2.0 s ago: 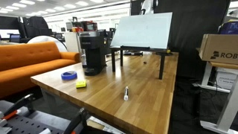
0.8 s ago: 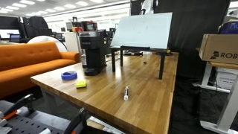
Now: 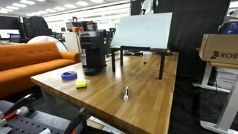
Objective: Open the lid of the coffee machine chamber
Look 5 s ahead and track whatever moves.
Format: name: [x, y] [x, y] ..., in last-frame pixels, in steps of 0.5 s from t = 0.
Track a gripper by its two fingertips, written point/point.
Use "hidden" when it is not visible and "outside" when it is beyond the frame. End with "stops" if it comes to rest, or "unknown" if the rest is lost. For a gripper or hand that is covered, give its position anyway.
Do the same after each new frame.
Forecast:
coffee machine lid: [90, 33] [89, 34] [87, 30] [85, 28] [83, 25] [81, 22] [80, 21] [80, 21] [80, 21] [78, 19] [77, 17]
black robot gripper: outside outside outside [83, 5]/[96, 14] [84, 11]/[96, 22] [78, 13]/[90, 21] [75, 13]/[88, 20] [75, 13]/[88, 20] [75, 16]/[88, 22] [81, 20]/[92, 27] [83, 20]/[93, 28]

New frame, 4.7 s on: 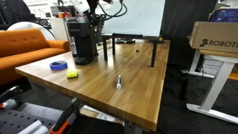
coffee machine lid: [78, 19] [76, 16] [74, 13] [72, 10] [71, 8] [71, 8] [71, 8] [71, 8] [70, 7] [69, 5] [67, 3]
black robot gripper: [83, 21]/[94, 29] [82, 19]/[93, 27] [82, 17]/[92, 24] [80, 13]/[90, 20] [79, 11]/[89, 19] [78, 11]/[89, 18] [78, 10]/[89, 17] [78, 9]/[88, 16] [76, 7]/[87, 13] [72, 6]/[83, 10] [69, 3]/[80, 7]

